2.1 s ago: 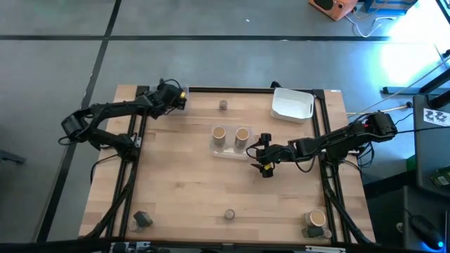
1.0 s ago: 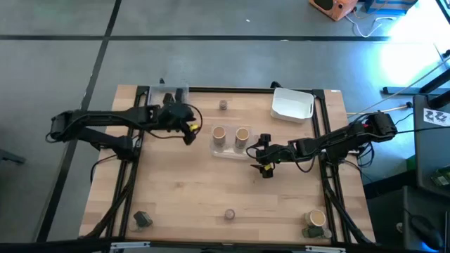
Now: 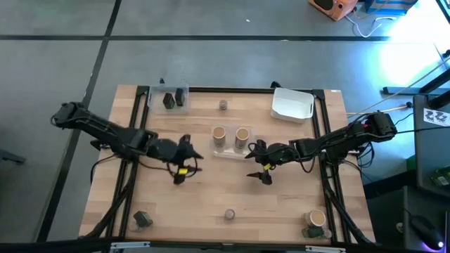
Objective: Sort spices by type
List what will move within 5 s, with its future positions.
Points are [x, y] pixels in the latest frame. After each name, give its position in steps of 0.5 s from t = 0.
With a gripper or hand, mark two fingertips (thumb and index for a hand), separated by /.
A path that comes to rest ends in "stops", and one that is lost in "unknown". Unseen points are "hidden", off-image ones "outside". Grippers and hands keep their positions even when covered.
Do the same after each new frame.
passer-by's hand: outside outside outside outside outside outside outside outside outside [70, 1]/[66, 6] [15, 76]/[13, 87]
robot's left gripper: [203, 160]/[202, 170] [192, 187]/[190, 197] [171, 208]/[165, 218] [153, 215]/[147, 226] [146, 215]/[140, 225] [146, 215]/[140, 224] [146, 215]/[143, 221] [159, 203]/[160, 209] [174, 158]/[177, 163] [172, 117]/[176, 121] [156, 92]/[162, 94]
robot's right gripper: [246, 175]/[245, 159] [242, 174]/[240, 158] [240, 170]/[240, 153] [240, 169]/[240, 152] [239, 167]/[241, 150] [240, 167]/[241, 150] [239, 167]/[241, 150] [239, 167]/[241, 150] [240, 167]/[241, 150] [244, 168]/[243, 151] [243, 159]/[244, 141]

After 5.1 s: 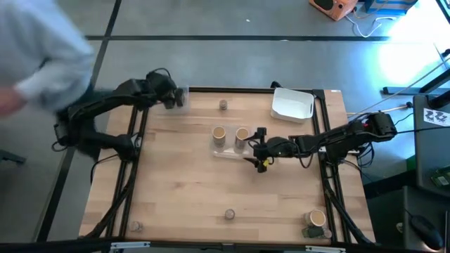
robot's left gripper: [155, 88]/[161, 89] [155, 89]/[160, 90] [155, 95]/[161, 97] [156, 98]/[161, 99] [156, 99]/[162, 101] [153, 98]/[163, 101] [162, 92]/[171, 96] [184, 106]/[192, 113] [194, 129]/[199, 140] [196, 156]/[198, 167] [197, 162]/[198, 173]
robot's right gripper: [243, 157]/[244, 140] [244, 153]/[245, 136] [244, 154]/[245, 137] [245, 154]/[245, 137] [245, 154]/[245, 137] [245, 154]/[245, 137] [245, 154]/[245, 137] [244, 153]/[245, 136] [243, 159]/[244, 142] [240, 177]/[238, 159] [242, 198]/[236, 180]

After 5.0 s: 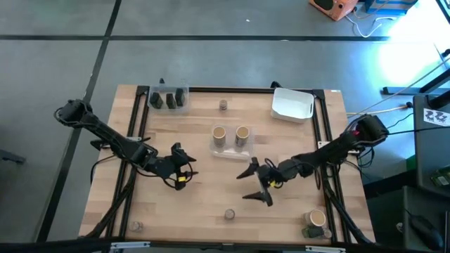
small silver-capped shaker: [229, 214] [229, 214] [229, 214] [229, 214] [229, 214] [237, 194] [245, 169] hidden hidden hidden hidden
robot's left gripper: [197, 162]/[198, 173] [196, 162]/[198, 172] [196, 163]/[198, 173] [196, 163]/[198, 173] [196, 163]/[198, 173] [196, 161]/[198, 172] [197, 156]/[200, 166] [197, 140]/[201, 150] [198, 132]/[202, 142] stops
robot's right gripper: [242, 197]/[237, 179] [230, 218]/[225, 199] [228, 224]/[224, 206] [227, 221]/[225, 210] [225, 220]/[223, 211] [233, 200]/[232, 190] [241, 169]/[242, 160] [256, 136]/[259, 128] [273, 106]/[279, 101] [278, 94]/[285, 92] [275, 97]/[282, 96]

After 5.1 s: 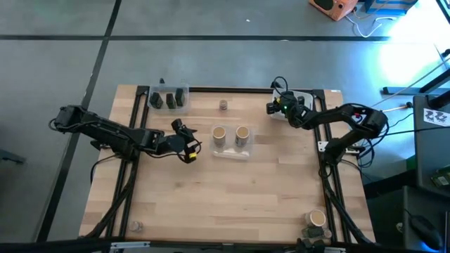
robot's left gripper: [198, 132]/[202, 142] [198, 132]/[202, 142] [198, 133]/[202, 143] [198, 134]/[202, 144] [200, 144]/[202, 155] [206, 159]/[207, 171] [215, 170]/[216, 182] stops
robot's right gripper: [276, 98]/[283, 96] [275, 98]/[283, 97] [271, 99]/[282, 96] [267, 118]/[275, 109] [263, 160]/[266, 147] [265, 192]/[266, 178] [289, 206]/[295, 193] [291, 212]/[299, 201] [303, 218]/[316, 203] [306, 225]/[318, 210] [309, 225]/[323, 211]

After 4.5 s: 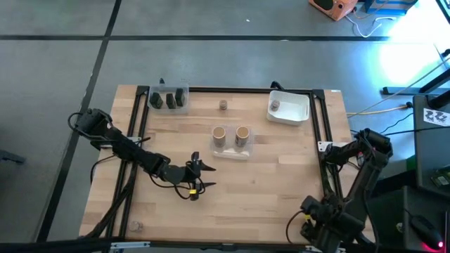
tan-lidded spice canister: hidden hidden hidden hidden [259, 180] [245, 159] [241, 149] [239, 143] hidden hidden [243, 145]
robot's left gripper: [216, 171]/[216, 183] [216, 171]/[216, 183] [216, 171]/[216, 183] [216, 171]/[216, 183] [213, 173]/[213, 185] [205, 169]/[205, 181] [202, 166]/[203, 177] stops
robot's right gripper: [306, 225]/[318, 210] [309, 225]/[323, 211] [309, 223]/[320, 212] [295, 218]/[303, 207] [266, 191]/[272, 179] [248, 166]/[253, 152] [242, 150]/[246, 137] [245, 152]/[247, 139] [245, 154]/[247, 140] [246, 156]/[248, 141] [252, 180]/[254, 162]

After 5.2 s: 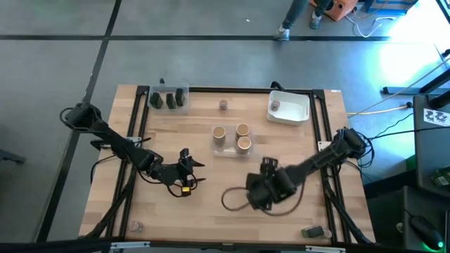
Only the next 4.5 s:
robot's right gripper: [258, 190]/[261, 173] [280, 211]/[286, 194] [298, 225]/[309, 211] [314, 241]/[322, 224] [316, 241]/[319, 222] [313, 236]/[315, 224] [294, 224]/[296, 217] [268, 198]/[270, 191] [243, 185]/[244, 178] [239, 184]/[241, 171]

